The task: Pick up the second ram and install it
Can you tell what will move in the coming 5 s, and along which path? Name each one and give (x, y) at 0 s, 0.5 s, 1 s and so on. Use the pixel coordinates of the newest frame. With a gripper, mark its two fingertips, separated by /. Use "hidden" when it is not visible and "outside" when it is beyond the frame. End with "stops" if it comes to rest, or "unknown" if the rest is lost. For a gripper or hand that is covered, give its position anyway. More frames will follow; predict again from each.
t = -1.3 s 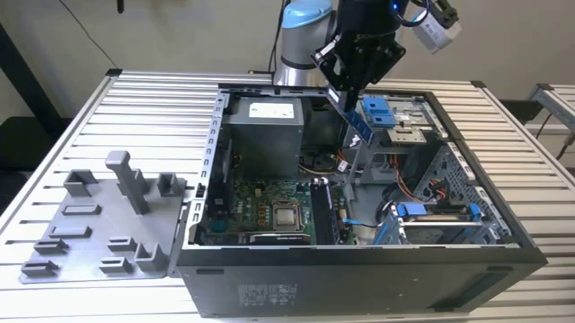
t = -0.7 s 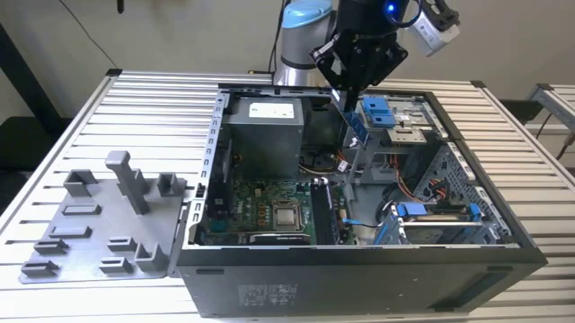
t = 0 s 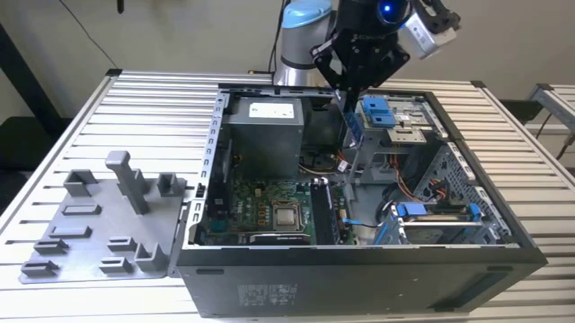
RAM stick: (348, 115) (348, 115) (348, 116) (347, 116) (347, 117) (348, 120) (348, 124) (349, 129) (349, 135) (349, 139) (349, 141)
gripper: (348, 107)/(345, 107) (348, 107)/(346, 107) (348, 107)/(346, 107) (349, 108)/(346, 108) (347, 109)/(345, 109) (348, 112)/(345, 112) (348, 116)/(346, 115) (348, 119)/(346, 119) (349, 125)/(347, 125) (350, 129)/(347, 129) (349, 130)/(347, 130)

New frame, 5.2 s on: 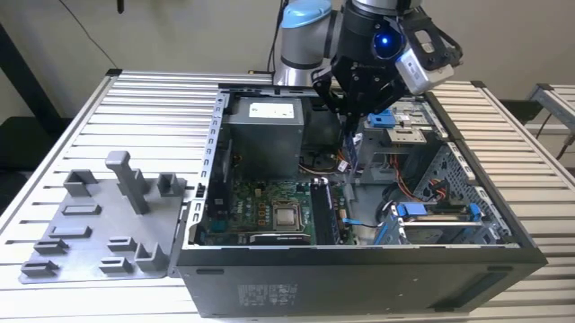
RAM stick: (349, 142) (348, 142) (348, 142) (348, 144) (347, 146) (347, 149) (346, 152) (346, 155) (345, 157) (345, 160) (345, 162)
gripper: (349, 131)/(347, 131) (349, 131)/(346, 131) (349, 131)/(346, 131) (348, 132)/(346, 132) (347, 134)/(345, 134) (347, 136)/(345, 136) (346, 138)/(344, 138) (346, 139)/(343, 139) (345, 140)/(343, 140) stops

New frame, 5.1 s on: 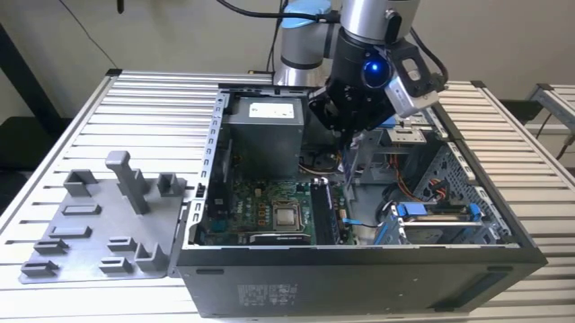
RAM stick: (345, 162) (344, 165) (344, 168) (343, 171) (342, 174) (342, 176) (341, 178) stops
gripper: (344, 145)/(342, 145) (344, 147)/(341, 147) (343, 149)/(341, 149) (342, 151)/(340, 151) (342, 154)/(340, 154) (341, 156)/(339, 156) (341, 158)/(338, 158) stops

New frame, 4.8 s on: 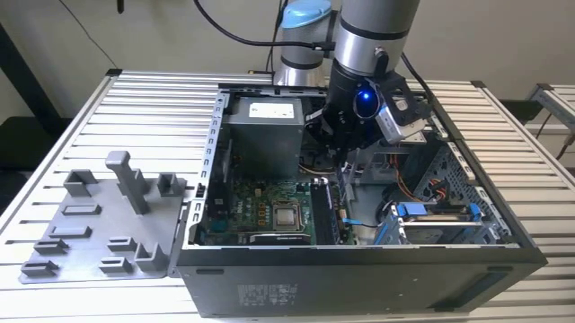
RAM stick: (341, 181) (340, 183) (339, 185) (337, 187) (335, 190) (332, 192) (330, 196) (327, 200) (325, 202) (324, 205) (324, 208)
gripper: (340, 161)/(338, 161) (339, 162)/(337, 162) (338, 164)/(336, 164) (337, 166)/(335, 166) (335, 169)/(333, 169) (332, 171)/(330, 171) (329, 175)/(327, 175) (328, 179)/(326, 179) (325, 181)/(323, 181) (324, 184)/(322, 184) (324, 189)/(322, 189)

